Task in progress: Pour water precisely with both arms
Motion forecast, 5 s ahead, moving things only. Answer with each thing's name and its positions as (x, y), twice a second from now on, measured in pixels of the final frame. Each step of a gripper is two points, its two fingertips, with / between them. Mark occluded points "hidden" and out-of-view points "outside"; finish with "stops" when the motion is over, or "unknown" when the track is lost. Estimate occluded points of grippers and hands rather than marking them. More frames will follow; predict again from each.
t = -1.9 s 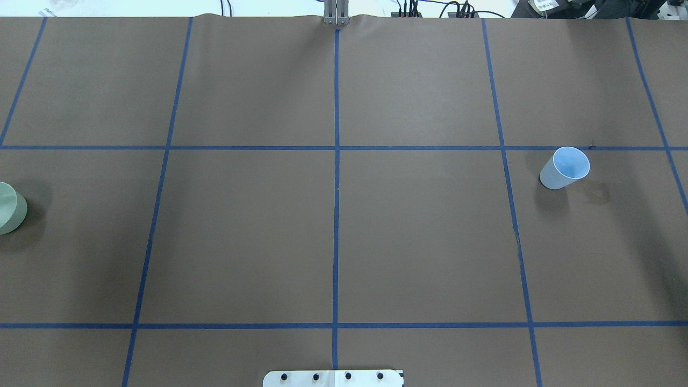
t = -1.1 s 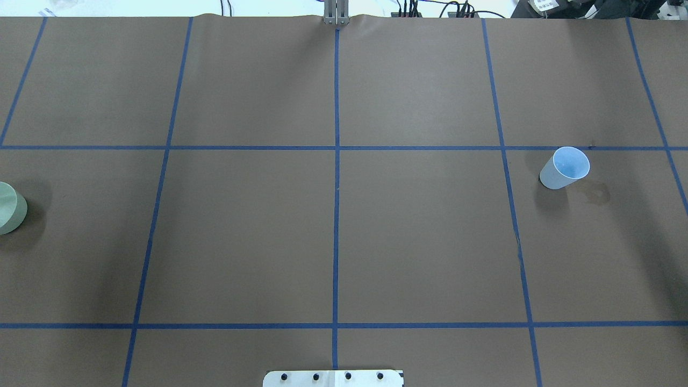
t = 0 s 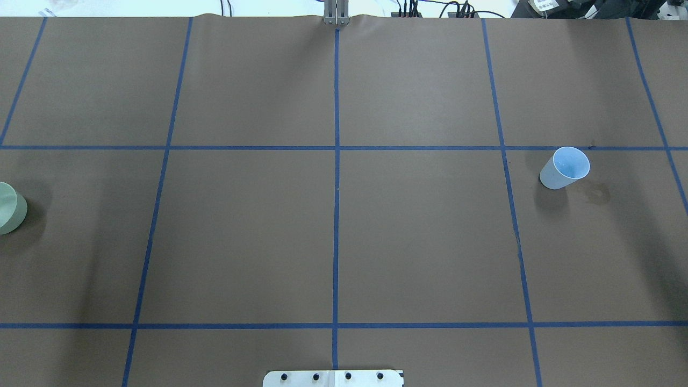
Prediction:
pale green bowl: (9, 207) (9, 207) (9, 207) (9, 207) (9, 207) (13, 205) (44, 187) (87, 174) (162, 175) (238, 176) (297, 177)
robot's left gripper: outside outside outside outside outside outside outside (76, 178)/(77, 178) (190, 182)/(191, 182) (281, 183)/(282, 183) (304, 186)/(305, 186)

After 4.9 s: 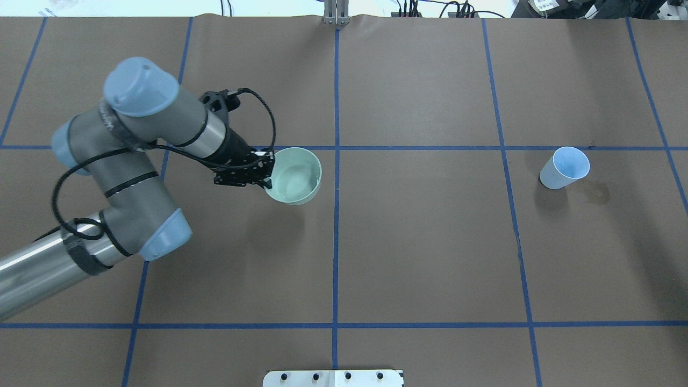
pale green bowl: (292, 176) (308, 178) (323, 181) (338, 183) stops
robot's left gripper: (302, 185)/(303, 184) (308, 187)/(308, 187) (312, 187)/(313, 186) (312, 189)/(313, 188) (308, 191)/(318, 188) (294, 187)/(330, 176) (260, 172)/(297, 156) (201, 173)/(237, 155) (126, 146)/(162, 131) (76, 129)/(113, 125) (43, 124)/(82, 127)
robot's right gripper: outside outside outside outside outside outside outside (624, 161)/(654, 146) (569, 179)/(597, 163) (578, 189)/(605, 170) (579, 195)/(606, 175)

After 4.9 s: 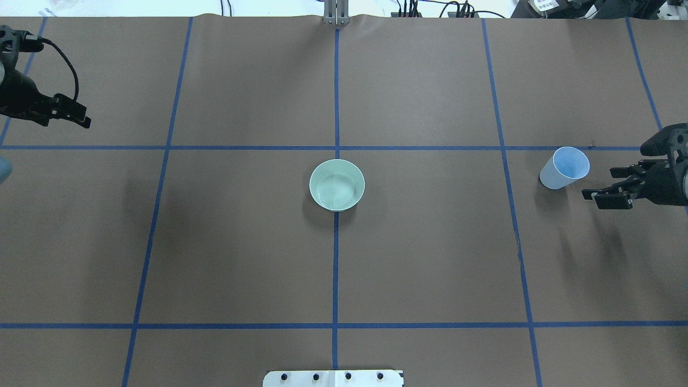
light blue cup: (564, 168) (564, 168) (564, 168) (564, 168) (564, 168) (564, 168) (563, 166) (557, 158) (539, 142) (463, 144) (402, 156)
robot's left gripper: (48, 122)/(87, 125) (37, 128)/(75, 133) (34, 127)/(73, 132) (31, 127)/(71, 132) (31, 128)/(71, 132) (30, 128)/(71, 132) (30, 128)/(70, 133) (30, 129)/(70, 132) (30, 132)/(71, 133) (30, 134)/(70, 135) (27, 138)/(68, 138)
robot's right gripper: (583, 194)/(609, 174) (565, 199)/(592, 179) (558, 199)/(585, 179) (552, 189)/(580, 171) (547, 181)/(576, 164) (545, 180)/(573, 163) (546, 178)/(568, 164) (543, 171)/(564, 157) (512, 149)/(534, 136) (434, 152)/(459, 137) (382, 182)/(408, 164)

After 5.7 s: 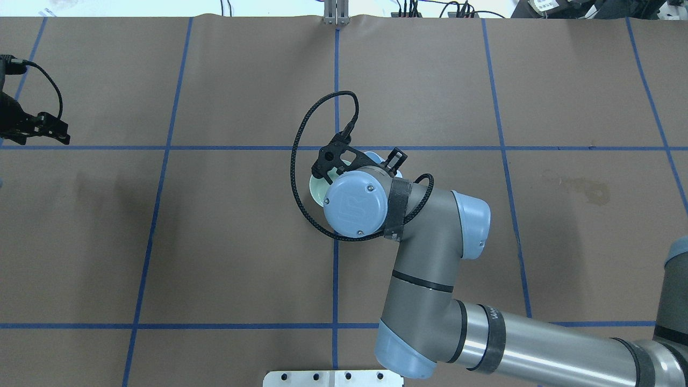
light blue cup: (371, 171) (374, 175) (377, 179) (376, 180) (375, 180) (375, 178) (373, 175) (373, 175) (372, 175) (388, 170) (443, 155)
robot's right gripper: (372, 191)/(392, 166) (373, 194)/(387, 168) (376, 195)/(386, 167) (376, 195)/(383, 166) (378, 194)/(382, 165) (378, 192)/(381, 163) (377, 189)/(378, 159) (378, 188)/(377, 159) (377, 187)/(378, 159) (384, 185)/(399, 160) (439, 176)/(468, 156)

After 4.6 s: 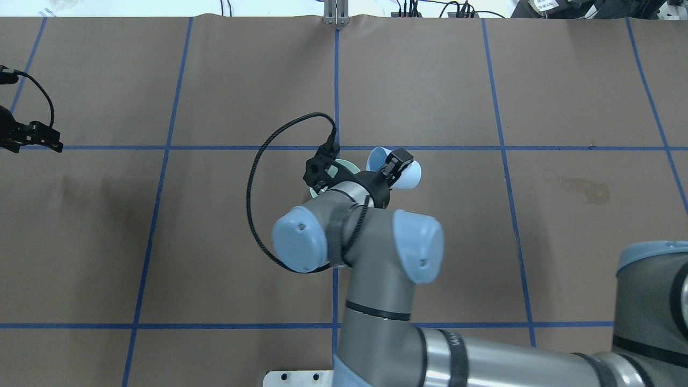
light blue cup: (393, 169) (458, 154) (541, 150) (604, 164) (634, 177) (632, 171) (620, 172) (616, 176) (617, 181) stops
robot's right gripper: (391, 184)/(409, 160) (451, 173)/(481, 155) (538, 167)/(571, 156) (593, 182)/(625, 179) (612, 183)/(641, 183) (609, 173)/(637, 175) (598, 176)/(626, 178) (596, 180)/(623, 182) (594, 183)/(625, 185) (593, 185)/(631, 187) (609, 195)/(648, 197)

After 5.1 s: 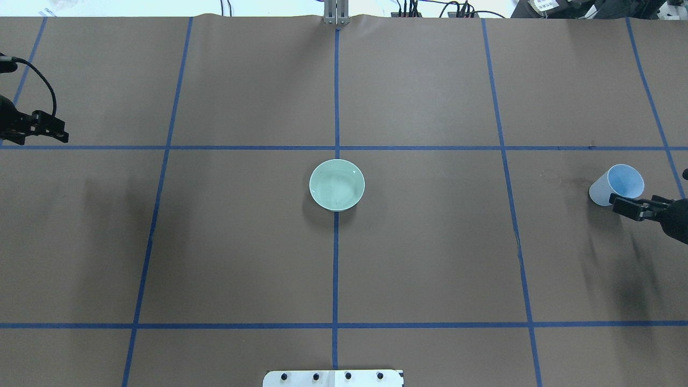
pale green bowl: (338, 185) (338, 185) (338, 185) (338, 185) (338, 185) (339, 184) (341, 182) (342, 180) (265, 179) (156, 179) (76, 178)
robot's left gripper: (25, 140)/(65, 139) (36, 140)/(76, 136) (132, 157)/(169, 147) (242, 191)/(282, 181) (288, 198)/(327, 191) (294, 198)/(329, 191) (305, 197)/(321, 193) (313, 180)/(314, 180) (227, 174)/(227, 174) (106, 177)/(107, 177) (43, 179)/(43, 179)
robot's right gripper: (612, 198)/(652, 200) (624, 206)/(664, 207) (658, 177)/outside (676, 137)/outside outside outside outside outside stops

